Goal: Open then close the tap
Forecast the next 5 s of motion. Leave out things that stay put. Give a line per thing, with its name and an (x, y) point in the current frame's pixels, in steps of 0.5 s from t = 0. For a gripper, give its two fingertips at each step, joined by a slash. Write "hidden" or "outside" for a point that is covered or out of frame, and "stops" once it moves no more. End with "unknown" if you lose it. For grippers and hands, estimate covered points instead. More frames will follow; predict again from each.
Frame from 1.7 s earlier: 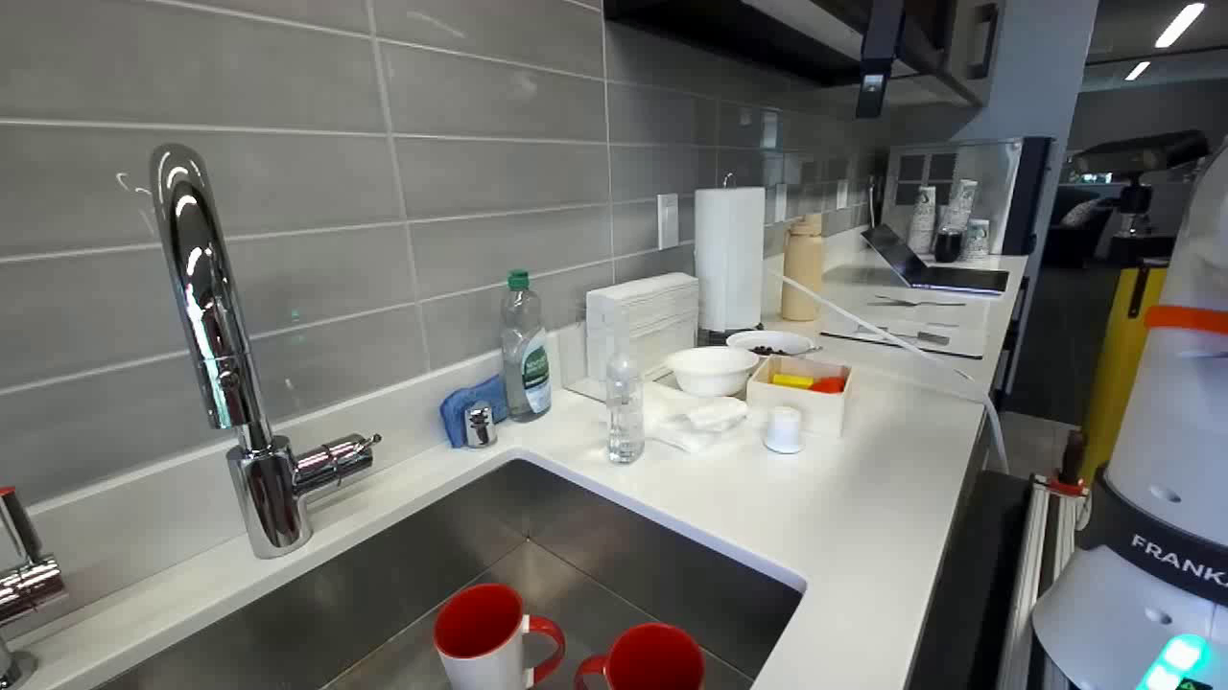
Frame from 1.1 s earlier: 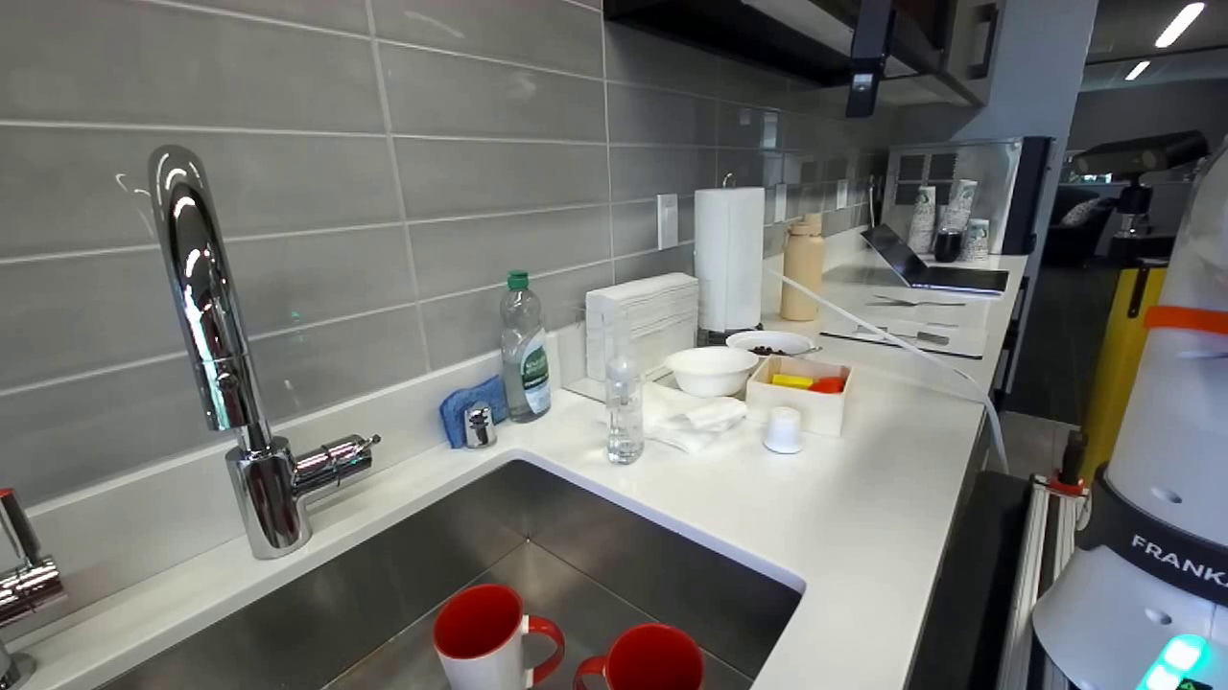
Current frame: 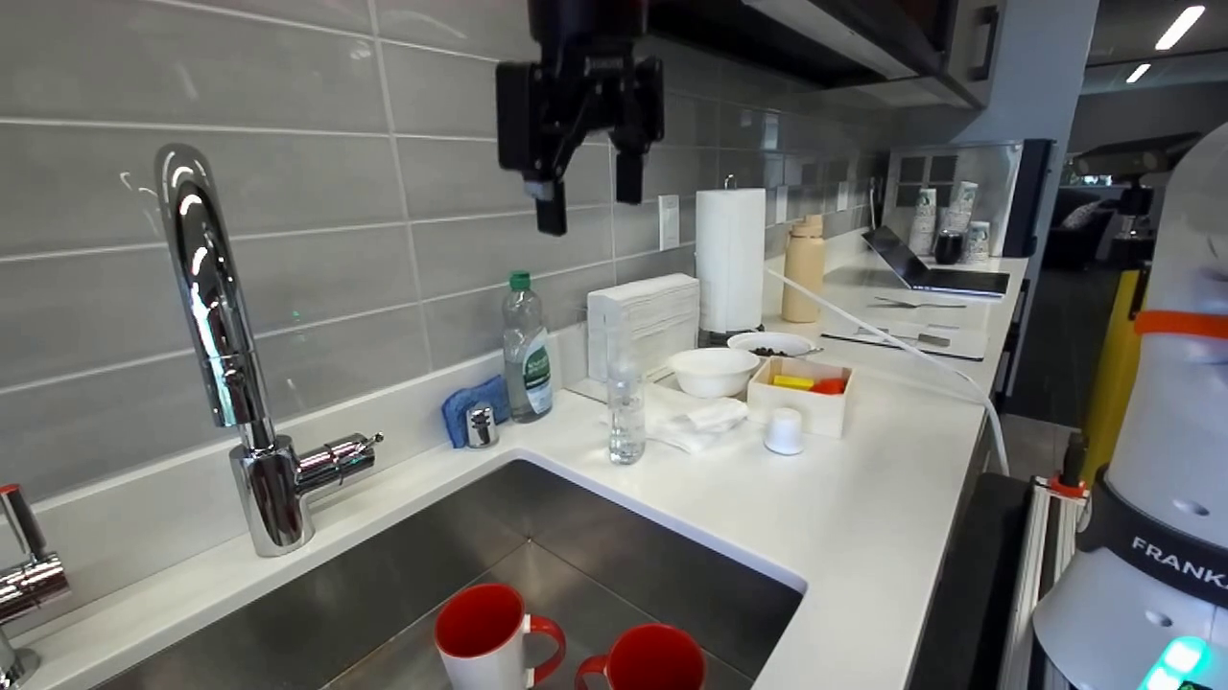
gripper: (627, 201)/(559, 230) (575, 315)/(491, 346) (536, 388)/(457, 422) (475, 408)/(395, 441) (454, 415)/(376, 448) (449, 420)/(374, 455) (457, 415)/(382, 447) (477, 400)/(406, 428) (480, 391)/(409, 416) (494, 389)/(426, 418) (497, 391)/(430, 421)

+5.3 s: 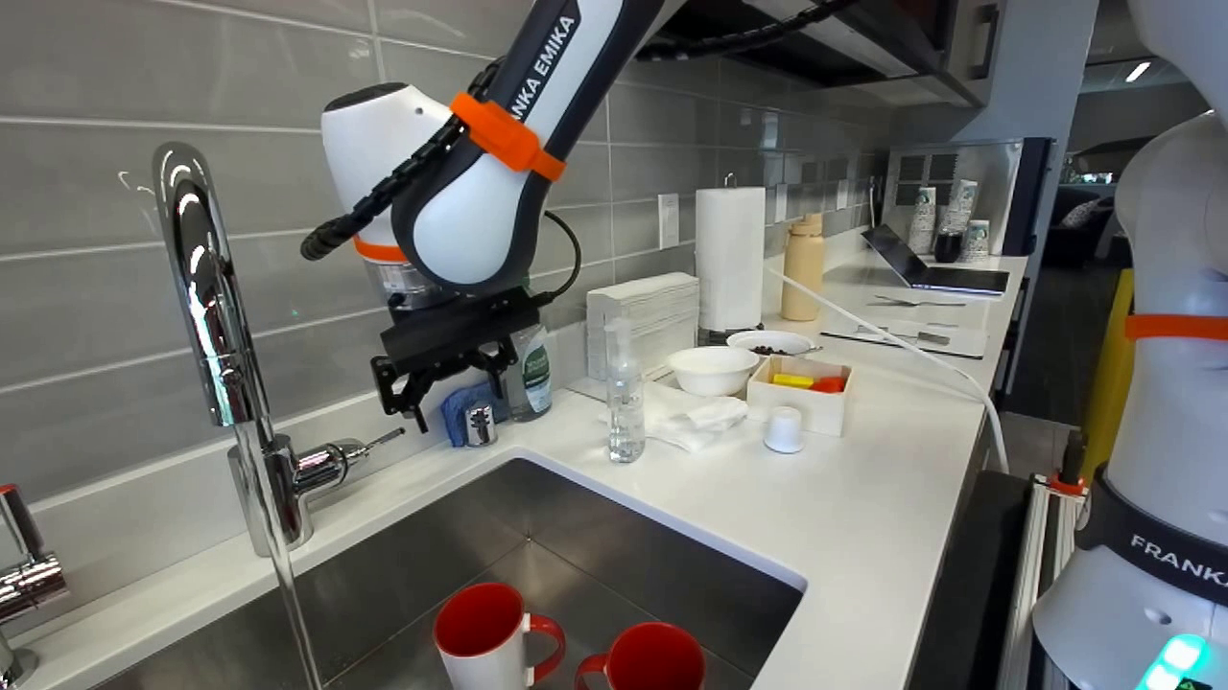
gripper: (496, 394)/(428, 425) (487, 402)/(418, 433) (484, 404)/(414, 435) (453, 417)/(377, 441) (426, 420)/(345, 443) (426, 416)/(347, 439) (440, 433)/(365, 457) (441, 428)/(373, 449) (421, 450)/(356, 468) (409, 455)/(348, 472) (400, 460)/(346, 471)

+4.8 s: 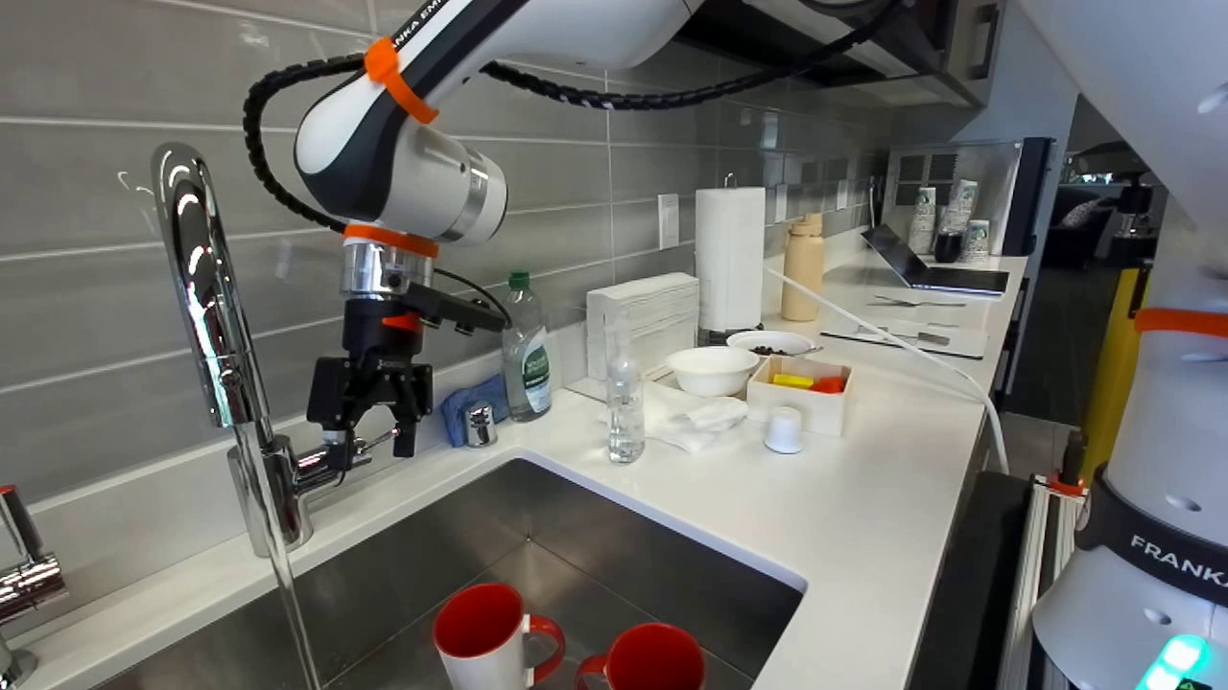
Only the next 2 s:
gripper: (405, 456)/(349, 469) (394, 472)/(341, 484) (394, 474)/(340, 486) (409, 408)/(345, 420) (459, 352)/(397, 365)

